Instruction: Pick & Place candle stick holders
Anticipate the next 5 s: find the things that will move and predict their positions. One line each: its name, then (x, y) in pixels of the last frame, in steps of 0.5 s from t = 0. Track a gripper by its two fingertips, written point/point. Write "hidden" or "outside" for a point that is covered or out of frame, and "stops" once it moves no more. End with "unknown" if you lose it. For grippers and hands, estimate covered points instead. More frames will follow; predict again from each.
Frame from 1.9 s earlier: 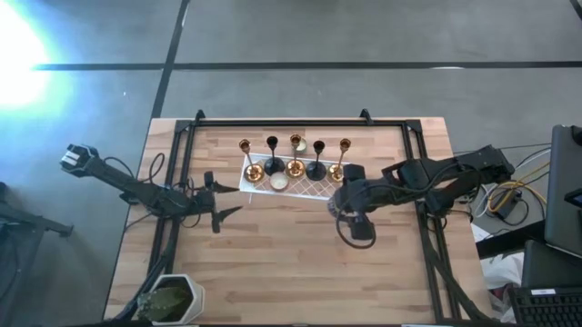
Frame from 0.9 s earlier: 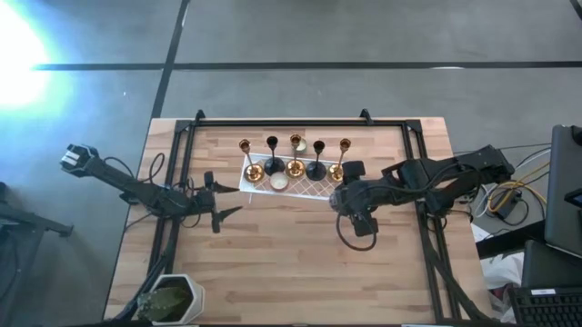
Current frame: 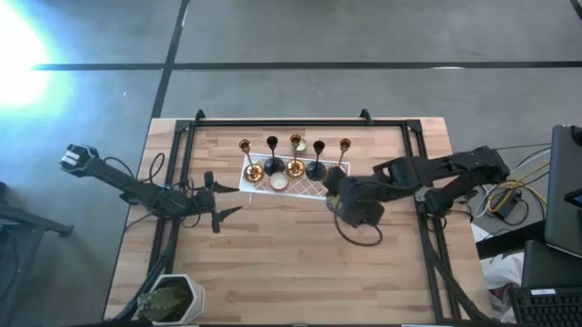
yellow candle in tin: (335, 203) (331, 196) (327, 194) (324, 193) (320, 191) hidden hidden hidden hidden hidden hidden
robot's right gripper: (341, 209)/(328, 197) (339, 201)/(323, 192) (333, 197)/(317, 189) (331, 194)/(315, 187) (330, 194)/(314, 186) (329, 192)/(313, 184) (328, 193)/(313, 184) (329, 195)/(313, 186) (328, 194)/(311, 184) (328, 191)/(311, 179) (329, 190)/(311, 176)

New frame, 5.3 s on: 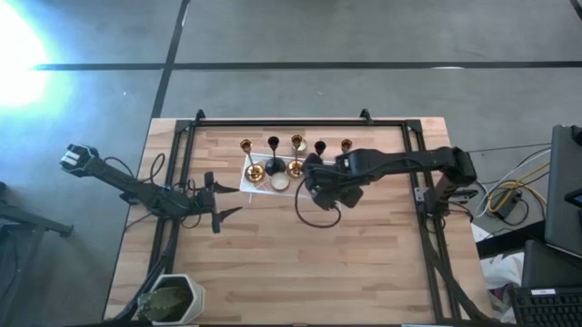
robot's right gripper: (329, 190)/(312, 176) (331, 200)/(318, 181) (337, 211)/(344, 187) (362, 198)/(375, 175) (388, 155)/(403, 143) (433, 103)/(449, 97) (429, 71)/(448, 67) (404, 77)/(422, 72) (378, 71)/(394, 64) (348, 74)/(360, 68) (332, 91)/(341, 83)

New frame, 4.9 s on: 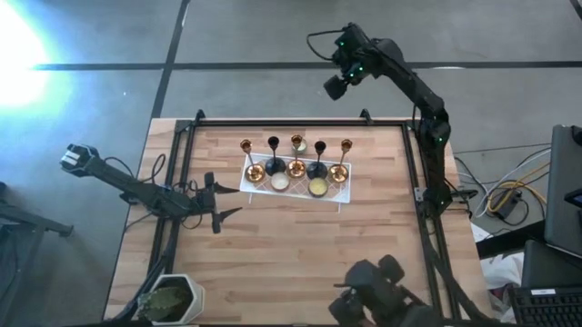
robot's right gripper: (335, 88)/(346, 80) (319, 104)/(327, 96) (309, 119)/(318, 110) (306, 125)/(318, 113) (301, 130)/(313, 118) (298, 136)/(310, 124) (296, 141)/(306, 129) (297, 146)/(307, 134) (294, 149)/(304, 137) (291, 150)/(301, 138) (292, 156)/(302, 144)

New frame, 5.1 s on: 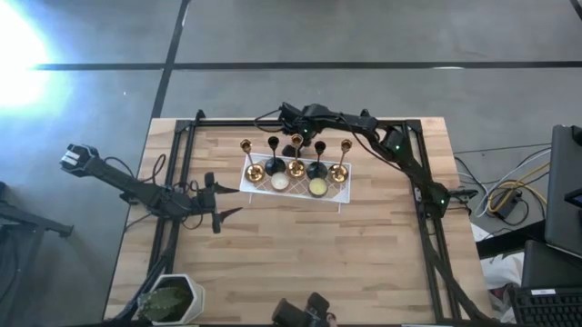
pale green candle in tin: (299, 145) (299, 145) (299, 145) (302, 143) (319, 131) (343, 120) (374, 128) hidden hidden hidden hidden
robot's right gripper: (292, 156)/(302, 143) (291, 155)/(300, 144) (292, 156)/(301, 146) (297, 151)/(307, 140) (310, 137)/(321, 127) (330, 124)/(342, 115) (363, 130)/(377, 122) (378, 154)/(392, 147) (368, 189)/(381, 181) (317, 215)/(329, 205) (273, 213)/(288, 204)

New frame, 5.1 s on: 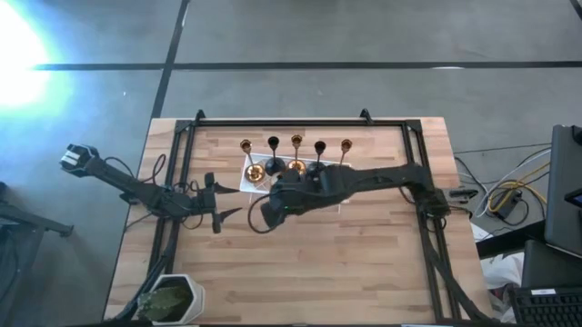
robot's right gripper: (273, 211)/(289, 203) (276, 201)/(294, 199) (274, 199)/(292, 197) (267, 210)/(276, 194) (279, 226)/(272, 206) (291, 224)/(278, 208) (296, 219)/(282, 204) (305, 212)/(286, 206) (305, 207)/(286, 201) (306, 200)/(288, 194) (303, 196)/(286, 190)

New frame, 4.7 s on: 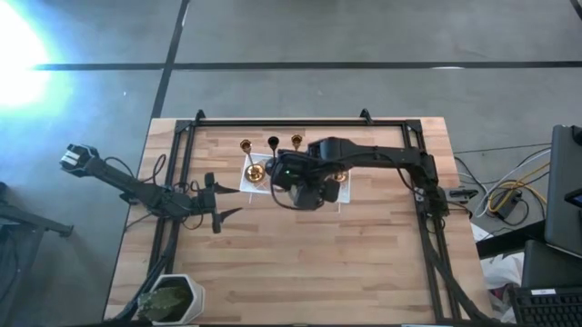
robot's right gripper: (306, 198)/(288, 192) (304, 194)/(287, 188) (307, 193)/(290, 187) (307, 191)/(289, 185) (306, 191)/(288, 184) (307, 188)/(286, 181) (302, 196)/(282, 186) (305, 212)/(304, 192) (323, 228)/(326, 210) (365, 204)/(369, 190) (363, 225)/(363, 217)

